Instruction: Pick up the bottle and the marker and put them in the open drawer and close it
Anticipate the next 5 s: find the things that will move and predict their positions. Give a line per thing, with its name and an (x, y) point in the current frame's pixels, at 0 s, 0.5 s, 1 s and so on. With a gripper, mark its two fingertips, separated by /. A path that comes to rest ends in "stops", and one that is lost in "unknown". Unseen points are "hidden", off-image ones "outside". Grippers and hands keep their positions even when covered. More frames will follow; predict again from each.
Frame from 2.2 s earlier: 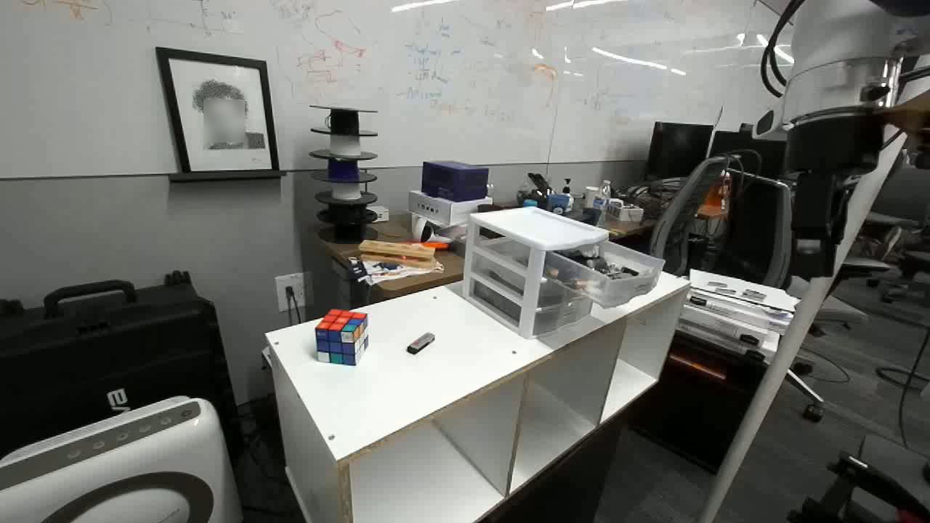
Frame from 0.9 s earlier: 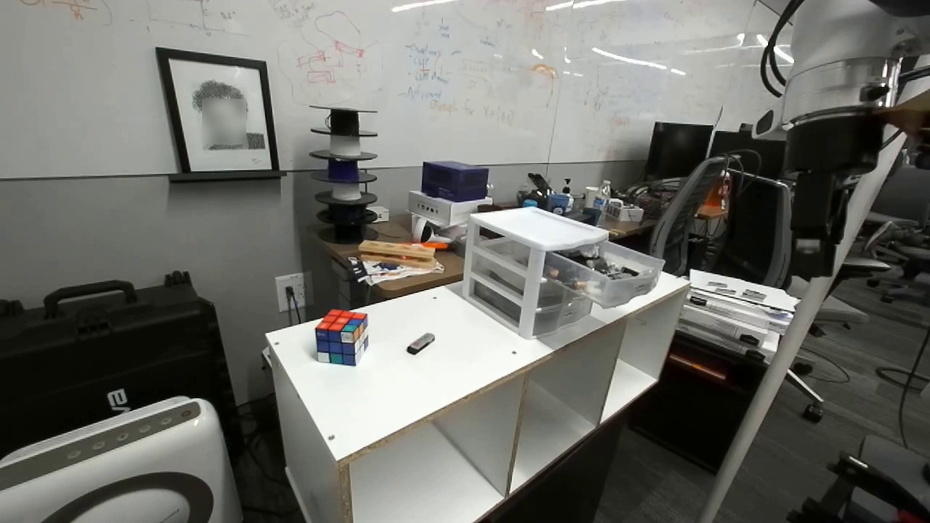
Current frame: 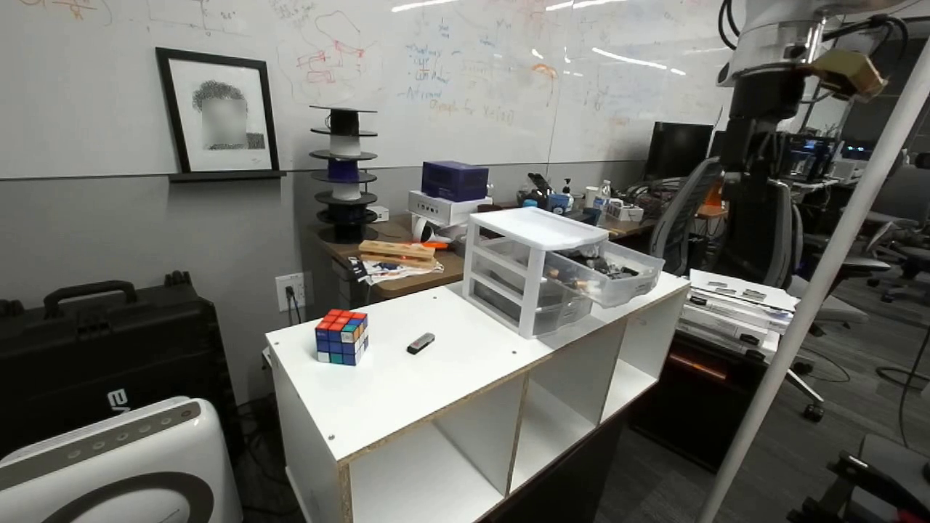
small clear bottle: hidden hidden hidden hidden hidden hidden hidden hidden hidden (591, 221) (622, 230)
gripper: (754, 203)/(733, 203) (699, 203)/(666, 199) (674, 202)/(634, 193) (625, 223)/(588, 209) (610, 252)/(575, 238) (598, 267)/(564, 252) (583, 278)/(561, 268) (581, 280)/(576, 278) (579, 261)/(574, 258) (595, 229)/(590, 227) (635, 239)/(628, 237)

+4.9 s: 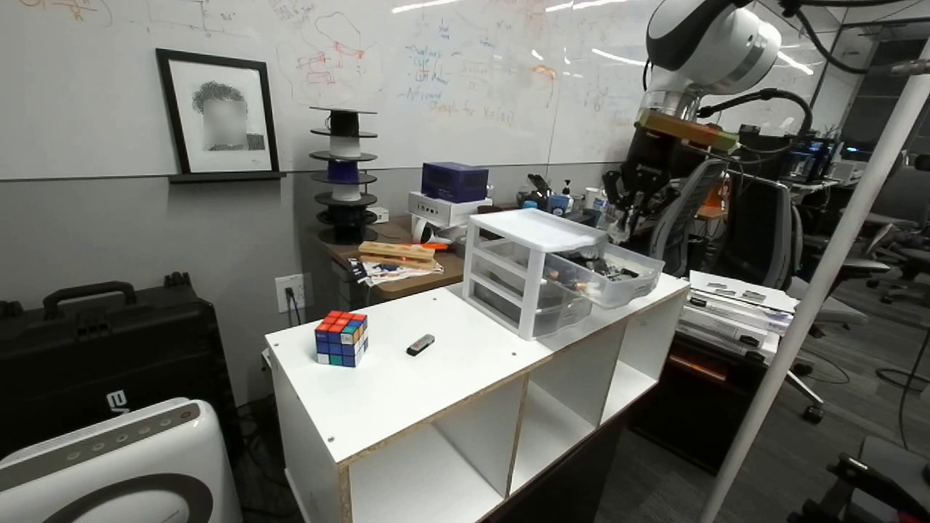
small clear bottle: (615, 227) (652, 238) (652, 227) (626, 242) (596, 254) (614, 267) stops
gripper: (628, 236)/(621, 234) (672, 250)/(665, 249) (661, 234)/(654, 233) (625, 249)/(618, 247) (601, 262)/(594, 260) (623, 272)/(615, 270) (645, 258)/(610, 255) (633, 226)/(582, 228) (564, 267)/(511, 275) (521, 311)/(471, 319) (469, 312)/(417, 313)

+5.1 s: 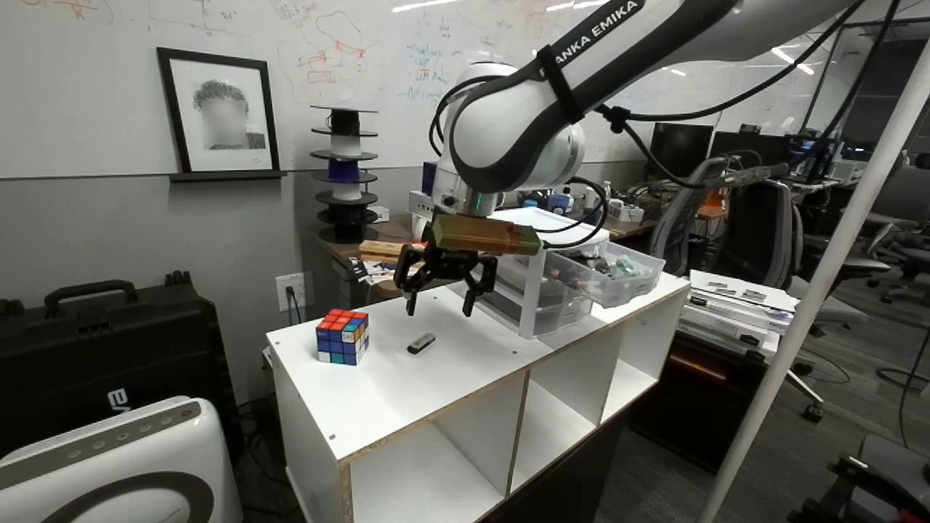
short black and grey marker: (420, 343) (420, 343) (420, 343) (423, 346) (433, 348) (453, 319) (475, 279) (514, 262) (558, 252) (603, 243) (602, 260)
gripper: (464, 315)/(412, 315) (456, 332)/(405, 333) (446, 343)/(397, 345) (431, 344)/(412, 344) (437, 345)/(426, 347) (441, 330)/(429, 332) (466, 282)/(454, 283) (546, 220)/(533, 221) (634, 198)/(622, 197) (619, 229)/(608, 228) (594, 261)/(583, 260)

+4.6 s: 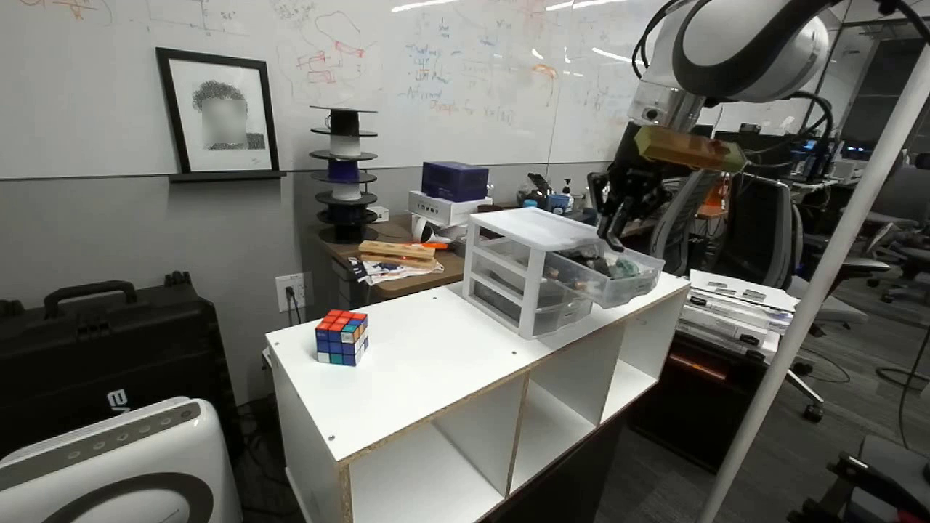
small clear bottle: (620, 270) (620, 270) (620, 270) (620, 270) (620, 270) (617, 270) (593, 263) (577, 259) hidden hidden hidden
short black and grey marker: (612, 241) (600, 264) (599, 269) (599, 272) (598, 271) (594, 270) hidden hidden hidden hidden hidden
clear plastic drawer: (602, 270) (602, 270) (602, 270) (602, 270) (601, 270) (595, 270) (570, 261) (547, 253) (535, 248) stops
gripper: (612, 239)/(602, 237) (596, 263)/(581, 261) (613, 236)/(572, 230) (683, 217)/(637, 216) (731, 245)/(697, 257) (688, 294)/(663, 311) (637, 292)/(628, 301) (608, 279)/(607, 280) (590, 272)/(588, 272) (593, 277)/(591, 278) (655, 269)/(653, 269)

